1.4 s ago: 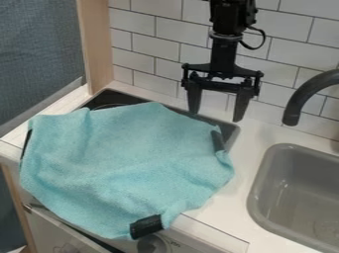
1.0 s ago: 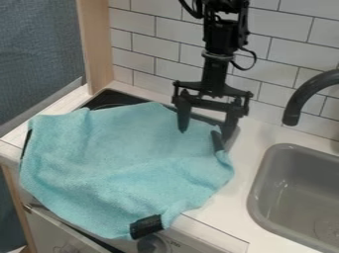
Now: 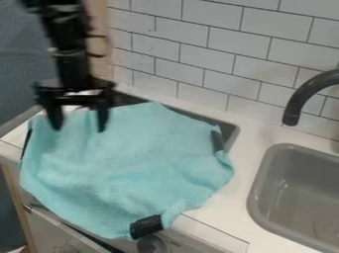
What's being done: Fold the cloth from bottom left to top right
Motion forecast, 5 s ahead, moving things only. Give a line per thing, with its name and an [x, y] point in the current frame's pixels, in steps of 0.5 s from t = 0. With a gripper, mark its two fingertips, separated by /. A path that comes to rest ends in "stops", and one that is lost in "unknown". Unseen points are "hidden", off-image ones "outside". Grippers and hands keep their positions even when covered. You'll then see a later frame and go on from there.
light blue cloth: [124, 165] [124, 165] [124, 165] [124, 165] [124, 165] [129, 165] [141, 164] [149, 160] [155, 160] stops
black robot gripper: [57, 129]/[101, 132] [25, 134]/[68, 135] [8, 144]/[50, 144] [16, 151]/[49, 149] [21, 149]/[40, 149] [35, 142]/[47, 144] [77, 122]/[89, 123] [121, 116]/[133, 116] [142, 131]/[158, 131] [134, 135]/[164, 135] [130, 128]/[169, 127]

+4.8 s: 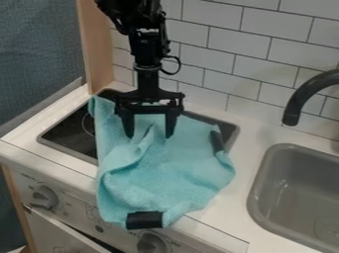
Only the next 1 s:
black robot gripper: [130, 138]/[168, 138] [129, 113]/[169, 112] [129, 98]/[170, 96]

